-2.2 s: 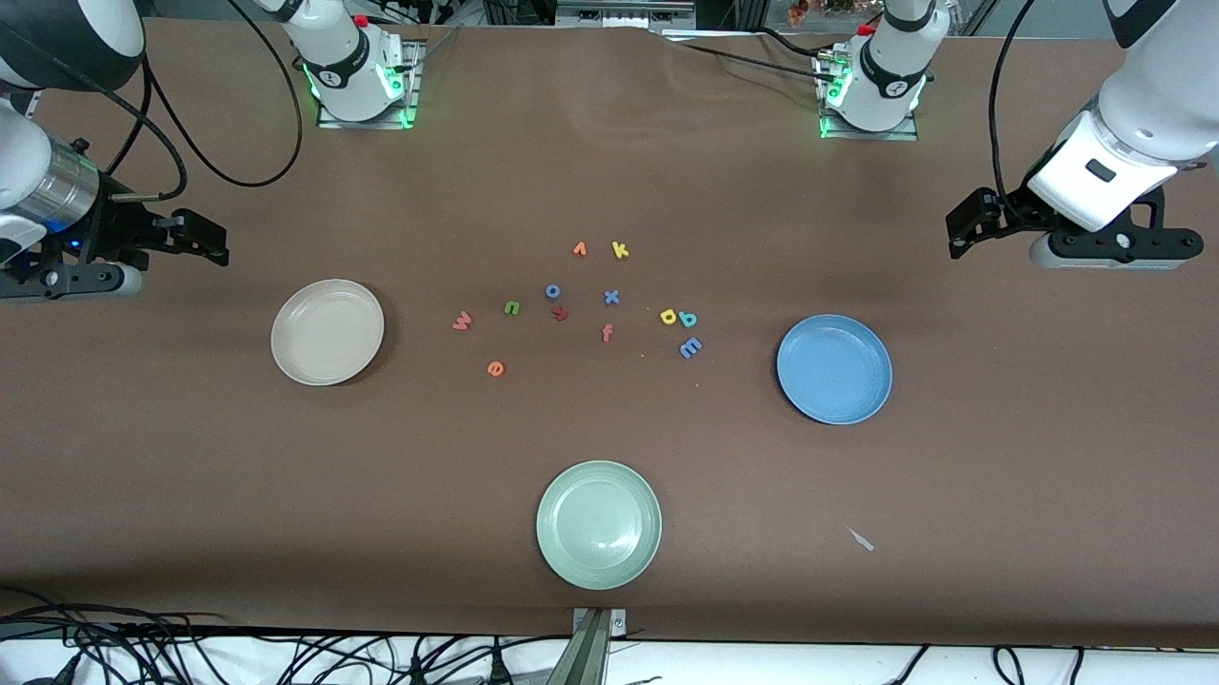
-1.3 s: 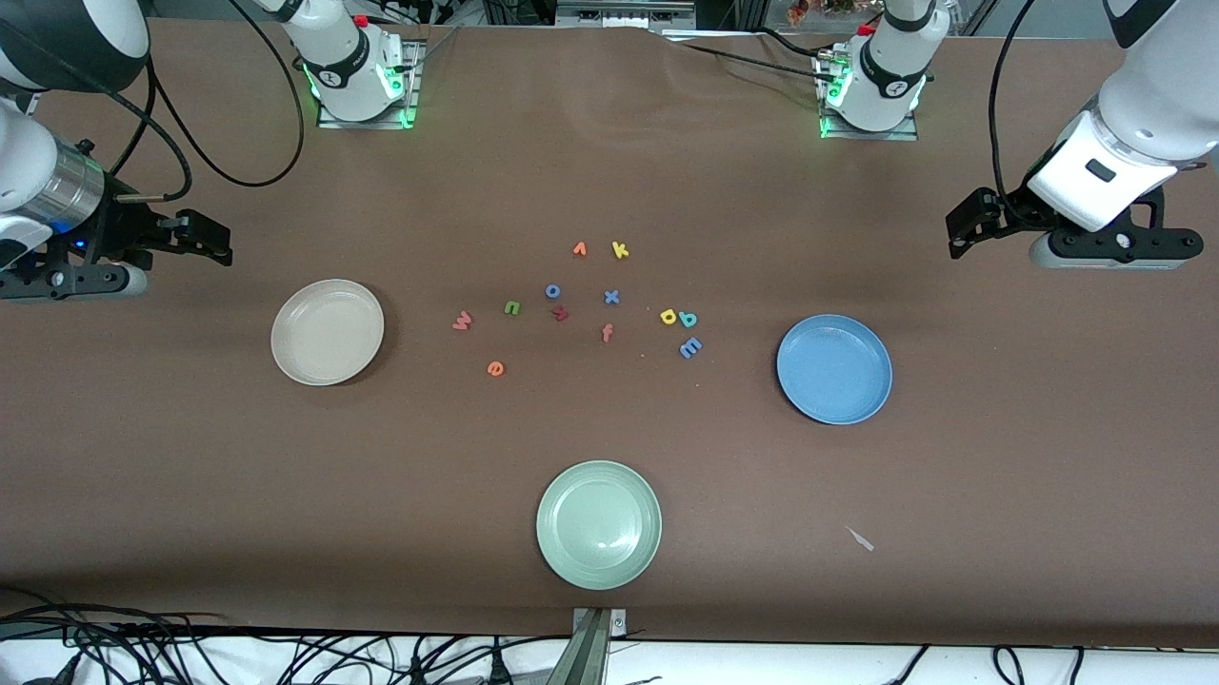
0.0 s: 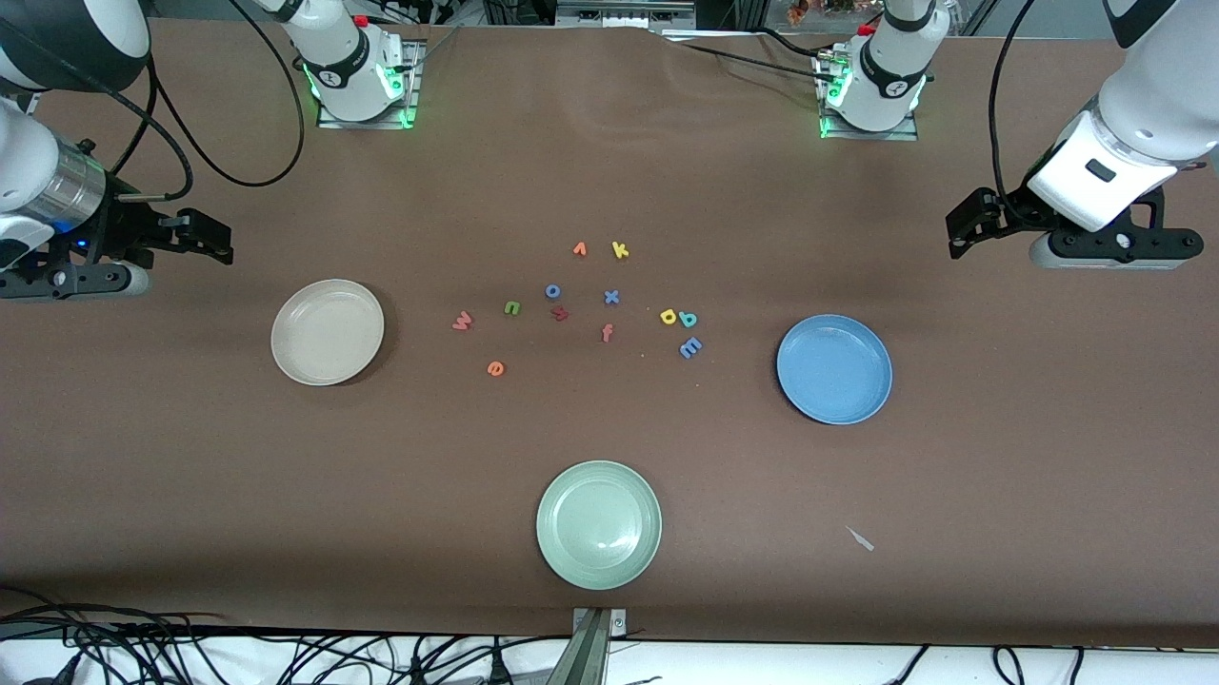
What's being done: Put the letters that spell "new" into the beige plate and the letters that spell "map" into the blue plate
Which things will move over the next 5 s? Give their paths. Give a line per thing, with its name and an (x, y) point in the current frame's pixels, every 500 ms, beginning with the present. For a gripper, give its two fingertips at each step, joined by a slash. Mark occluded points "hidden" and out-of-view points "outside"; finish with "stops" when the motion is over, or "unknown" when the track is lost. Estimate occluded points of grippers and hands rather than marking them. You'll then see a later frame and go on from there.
robot's left gripper: (954, 251)/(1029, 252) (954, 251)/(1029, 252) (953, 251)/(1029, 252) (953, 251)/(1029, 252) (953, 251)/(1028, 252) (952, 250)/(1028, 251) (952, 250)/(1027, 251) (949, 248)/(1024, 250) (915, 244)/(988, 250) (805, 300)/(868, 311) (692, 332)/(747, 337)

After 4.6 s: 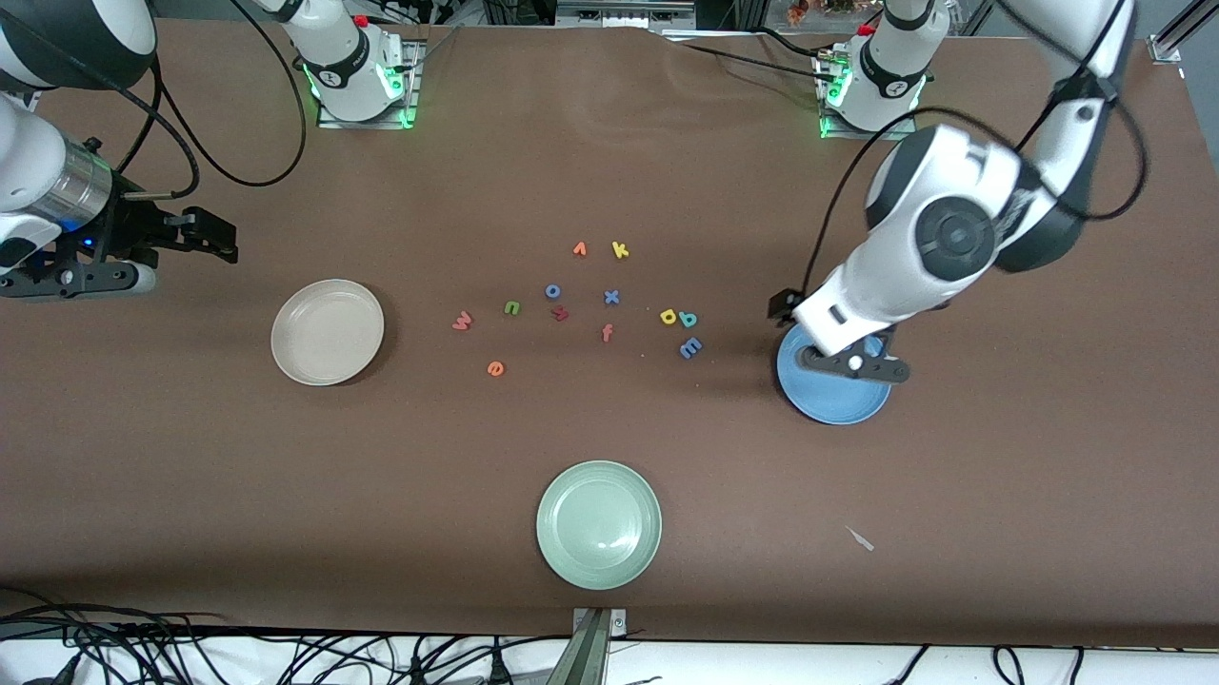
blue letter m: (689, 348) hidden hidden hidden hidden hidden hidden hidden hidden hidden (829, 377)
robot's left gripper: (785, 317)/(845, 327) (680, 334)/(733, 339) (655, 329)/(701, 348) (665, 335)/(698, 359) (683, 347)/(698, 360) (735, 364)/(746, 374) (848, 372)/(859, 382) (828, 363)/(846, 382) (786, 352)/(831, 382) (754, 345)/(805, 363) (744, 342)/(796, 356)
robot's right gripper: (159, 261)/(232, 256) (159, 261)/(232, 256) (159, 261)/(232, 256) (160, 261)/(232, 256) (160, 261)/(232, 256) (160, 261)/(233, 256) (183, 261)/(254, 255) (287, 280)/(353, 267) (364, 299)/(424, 297) (400, 309)/(452, 315) (439, 311)/(484, 322)

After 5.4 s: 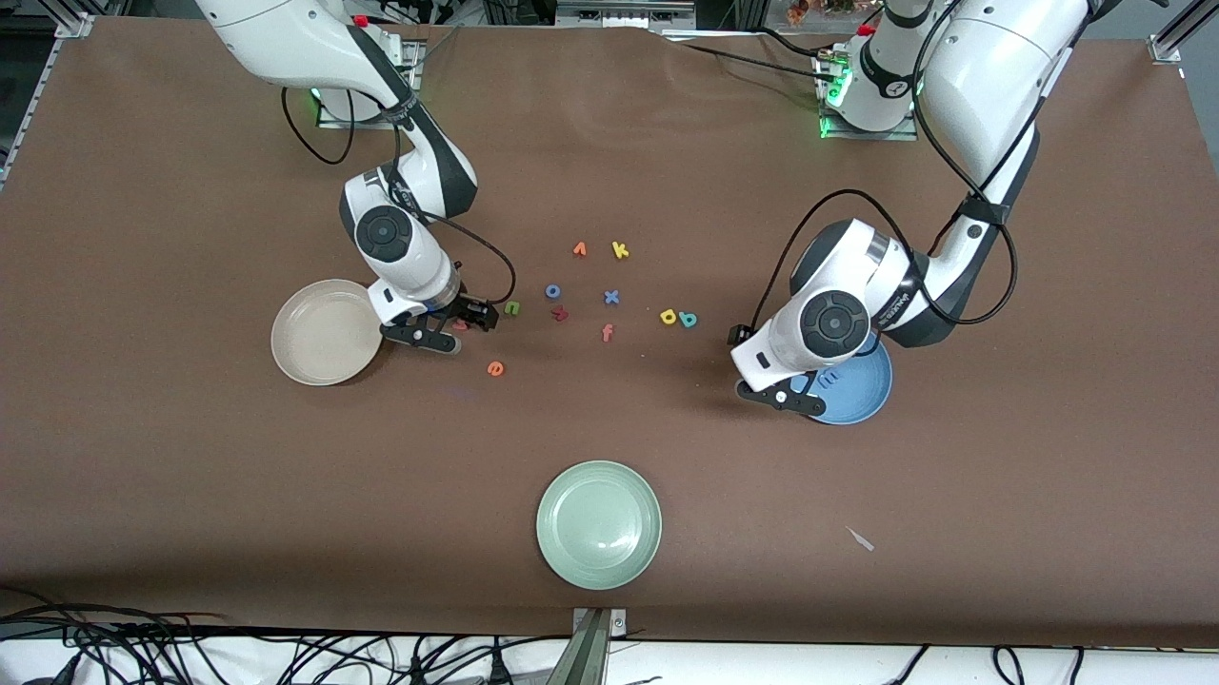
red letter w: (461, 322) (461, 322) (448, 326) (431, 331) (402, 336) (364, 342) (347, 345) stops
robot's left gripper: (743, 343)/(795, 355) (744, 343)/(796, 355) (742, 342)/(794, 355) (740, 342)/(792, 354) (711, 338)/(762, 345) (672, 330)/(721, 323) (641, 305)/(689, 308) (643, 296)/(683, 322) (652, 311)/(679, 338) (653, 310)/(674, 334) (659, 311)/(671, 326)
robot's right gripper: (445, 316)/(485, 326) (454, 320)/(481, 326) (460, 323)/(473, 326) (453, 326)/(466, 329) (363, 332)/(378, 334) (335, 335)/(350, 334) (336, 333)/(381, 334) (412, 319)/(461, 329) (469, 299)/(515, 314) (483, 298)/(526, 312) (494, 300)/(526, 310)

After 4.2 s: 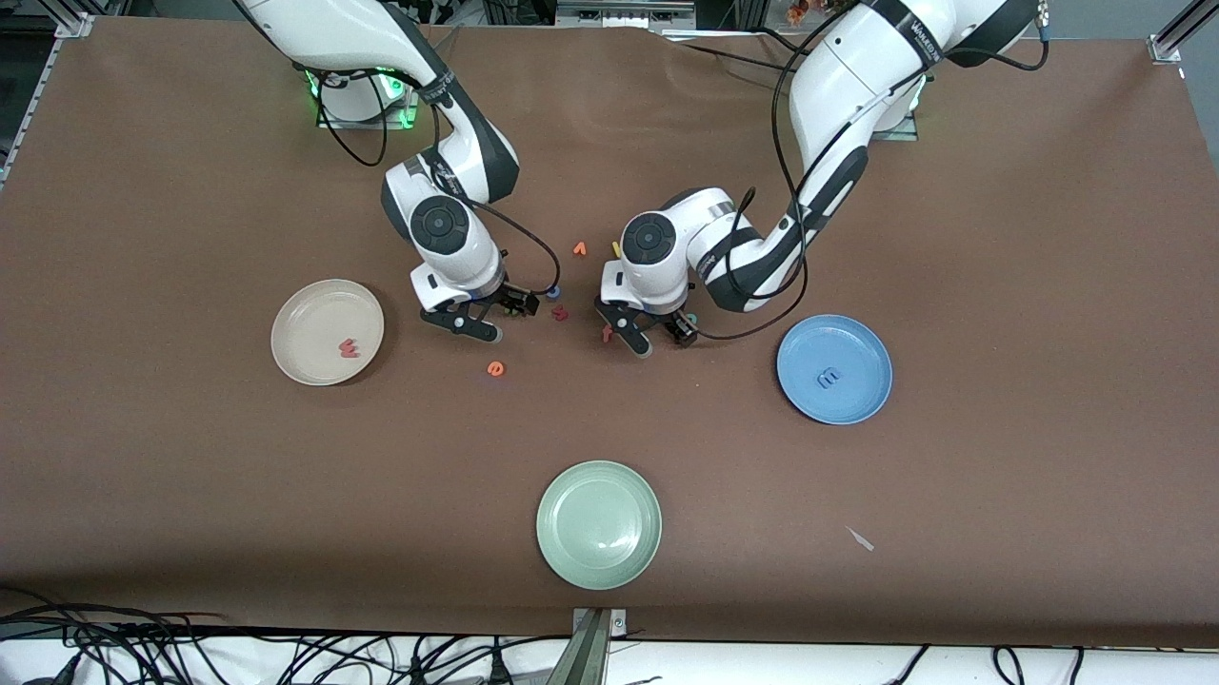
green letter n: (512, 308) hidden hidden hidden hidden hidden hidden hidden (326, 367) stops
robot's left gripper: (652, 310)/(677, 337) (653, 309)/(674, 333) (662, 312)/(671, 323) (687, 319)/(697, 330) (774, 336)/(786, 347) (814, 358)/(836, 376) (751, 337)/(797, 364) (678, 322)/(729, 316) (657, 314)/(700, 298) (664, 316)/(704, 303) (674, 319)/(700, 311)
robot's right gripper: (477, 296)/(522, 310) (487, 298)/(528, 311) (497, 302)/(525, 310) (507, 305)/(519, 309) (453, 318)/(466, 320) (354, 337)/(369, 337) (328, 343)/(365, 344) (397, 345)/(448, 352) (452, 361)/(499, 373) (466, 366)/(510, 378) (477, 370)/(510, 378)

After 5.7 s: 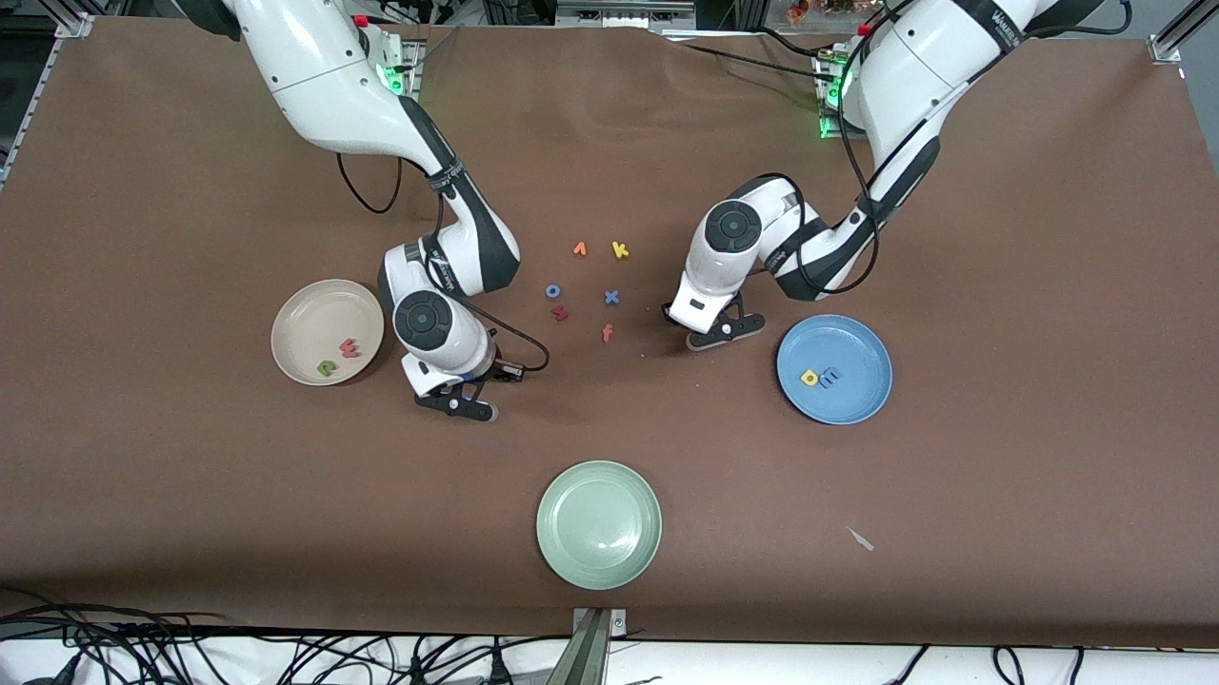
robot's left gripper: (684, 321)/(697, 317) (741, 335)/(756, 332) (822, 355)/(838, 357) (821, 354)/(858, 360) (825, 345)/(886, 353) (901, 296)/(974, 303) (956, 245)/(1032, 249) (979, 235)/(1054, 239) stops
robot's right gripper: (490, 372)/(504, 375) (488, 371)/(502, 374) (408, 368)/(424, 369) (348, 357)/(364, 356) (323, 351)/(368, 348) (324, 347)/(378, 342) (324, 349)/(378, 343) (313, 325)/(370, 318) (255, 300)/(319, 290) (167, 253)/(242, 244) (144, 251)/(216, 247)

